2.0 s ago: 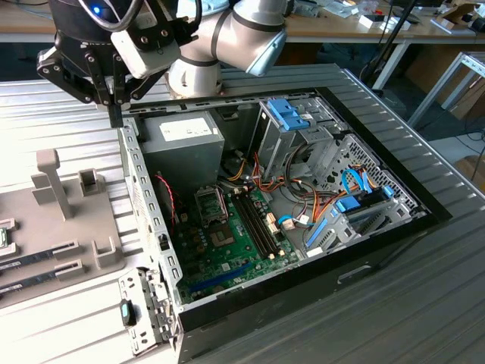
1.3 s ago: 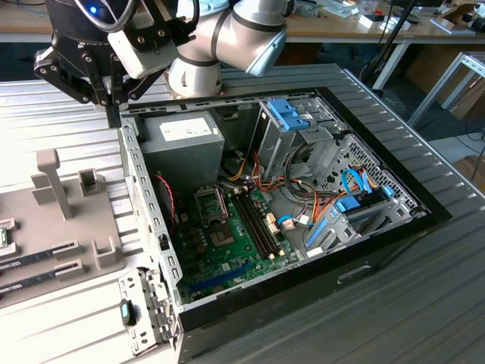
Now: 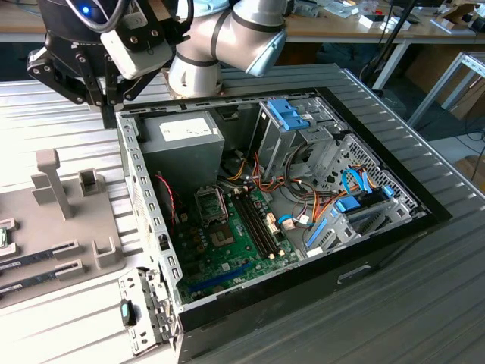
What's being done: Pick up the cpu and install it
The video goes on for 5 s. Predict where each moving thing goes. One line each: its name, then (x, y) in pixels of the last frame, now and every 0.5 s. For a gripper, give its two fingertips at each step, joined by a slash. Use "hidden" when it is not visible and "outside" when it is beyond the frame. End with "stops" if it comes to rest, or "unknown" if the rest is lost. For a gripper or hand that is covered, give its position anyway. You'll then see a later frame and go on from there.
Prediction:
gripper: (108, 123)/(108, 123) (106, 123)/(106, 123) (105, 123)/(105, 123) (103, 124)/(103, 124) (101, 124)/(101, 124) (98, 124)/(98, 124) (96, 124)/(96, 124) (93, 125)/(93, 125) (90, 125)/(90, 125) stops

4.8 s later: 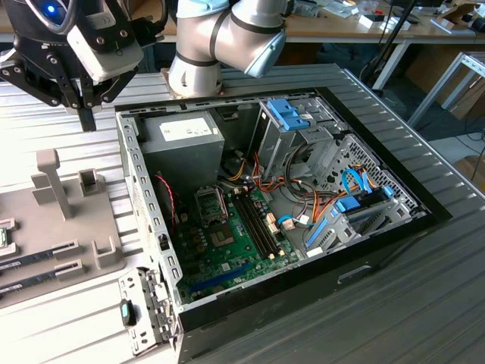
gripper: (87, 125)/(87, 126) (85, 126)/(85, 126) (83, 126)/(83, 126) (81, 126)/(81, 126) (79, 126)/(79, 126) (76, 127)/(76, 127) (74, 127)/(74, 127) (67, 128)/(67, 128) (62, 129)/(62, 129) stops

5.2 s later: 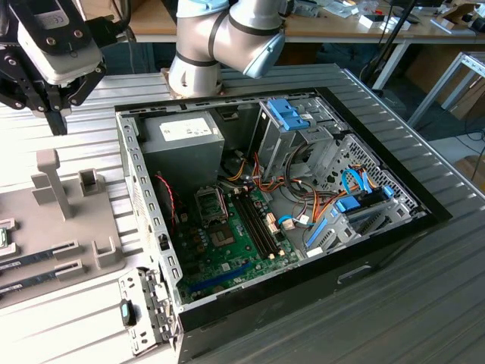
gripper: (57, 129)/(57, 129) (55, 129)/(55, 129) (53, 130)/(52, 130) (50, 130)/(50, 130) (47, 130)/(47, 130) (45, 130)/(45, 130) (43, 131)/(42, 131) (40, 131)/(40, 131) (37, 131)/(37, 131) (34, 132)/(34, 132) (31, 132)/(31, 132)

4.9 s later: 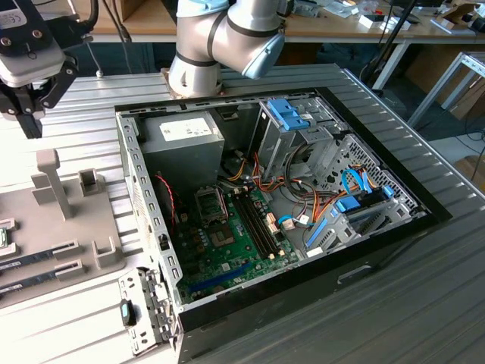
gripper: (32, 132)/(31, 132) (29, 132)/(29, 132) (27, 133)/(27, 133) (25, 133)/(25, 133) (23, 133)/(23, 133) (21, 133)/(21, 133) (18, 134)/(18, 134) (16, 134)/(16, 134) (14, 134)/(14, 134) (11, 135)/(11, 135) (8, 135)/(8, 135)

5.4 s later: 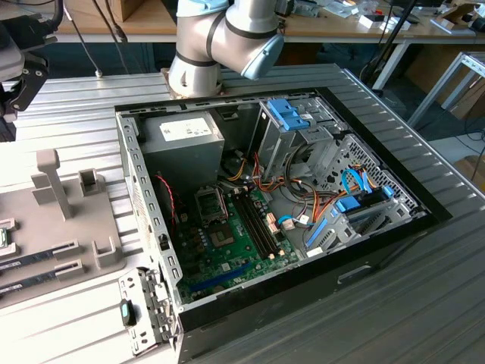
gripper: (5, 135)/(5, 135) (2, 136)/(2, 136) outside outside outside outside outside outside stops

